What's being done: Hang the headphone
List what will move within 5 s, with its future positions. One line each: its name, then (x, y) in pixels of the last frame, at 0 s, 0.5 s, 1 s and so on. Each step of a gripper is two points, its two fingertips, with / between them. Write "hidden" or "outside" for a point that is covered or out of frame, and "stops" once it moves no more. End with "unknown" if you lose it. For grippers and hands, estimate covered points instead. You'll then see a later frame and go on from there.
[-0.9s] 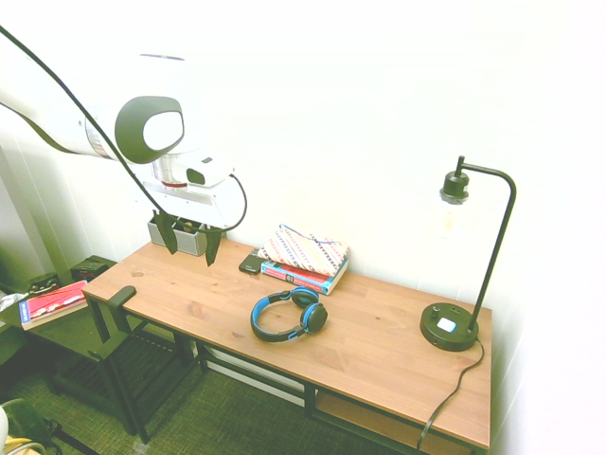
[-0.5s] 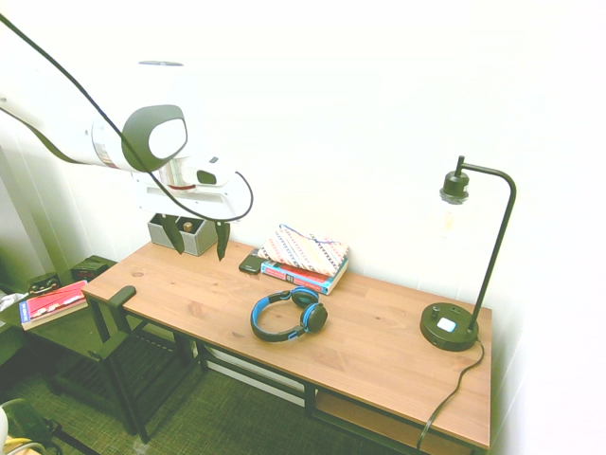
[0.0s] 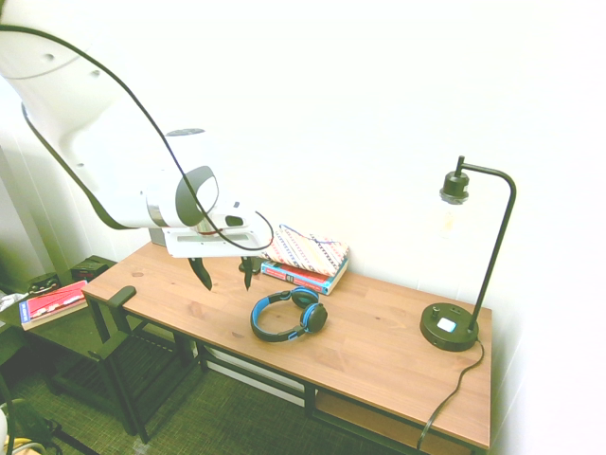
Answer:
blue and black headphones: (290, 315) (290, 315) (290, 315) (290, 315) (294, 316) (293, 321) (254, 304) (171, 309) (124, 330) (91, 349) (108, 354)
gripper: (246, 285)/(211, 285) (265, 303)/(232, 304) (270, 313)/(238, 313) (268, 314)/(244, 313) (264, 318)/(255, 318) (263, 320)/(262, 320) (228, 284)/(227, 284) (122, 289)/(121, 288) (58, 313)/(57, 313) (61, 330)/(61, 330) (80, 333)/(79, 333)

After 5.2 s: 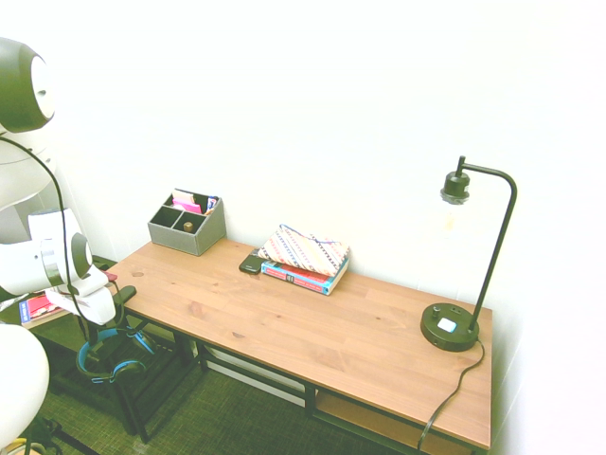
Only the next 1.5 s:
blue and black headphones: (116, 355) (118, 358) (121, 363) (124, 367)
gripper: (91, 339)/(91, 339) (97, 341)/(96, 340) (90, 333)/(86, 331) (126, 300)/(110, 294)

